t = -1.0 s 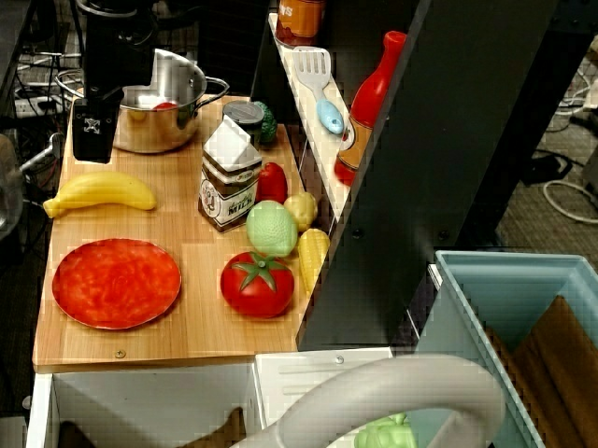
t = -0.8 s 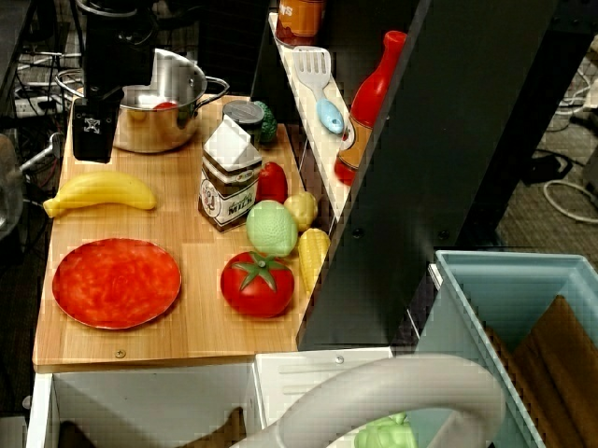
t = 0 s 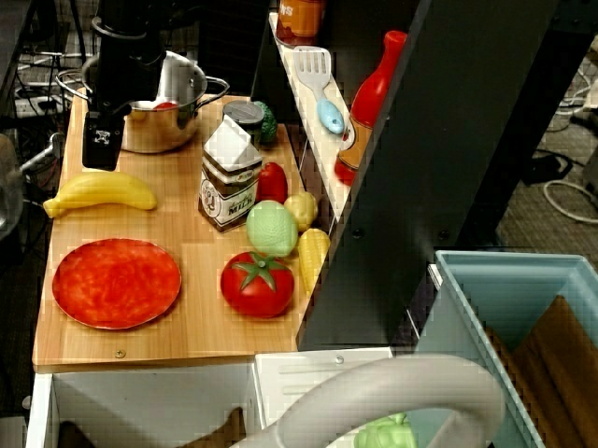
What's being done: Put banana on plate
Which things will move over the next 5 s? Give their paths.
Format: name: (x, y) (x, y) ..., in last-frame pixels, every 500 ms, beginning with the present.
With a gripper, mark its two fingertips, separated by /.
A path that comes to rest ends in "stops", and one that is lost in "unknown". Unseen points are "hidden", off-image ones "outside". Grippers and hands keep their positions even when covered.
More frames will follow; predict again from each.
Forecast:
yellow banana: (101, 191) (101, 191) (101, 191) (101, 197) (101, 203) (99, 201) (92, 196) (83, 170) (54, 163) (32, 199) (31, 231)
black robot gripper: (99, 168)/(110, 119) (97, 168)/(108, 119) (94, 182)/(106, 132) (104, 198)/(113, 158) (114, 215)/(120, 185) (107, 215)/(113, 188) (98, 210)/(104, 183) (89, 184)/(95, 157) (57, 180)/(64, 152) (31, 217)/(38, 187) (27, 250)/(36, 218)

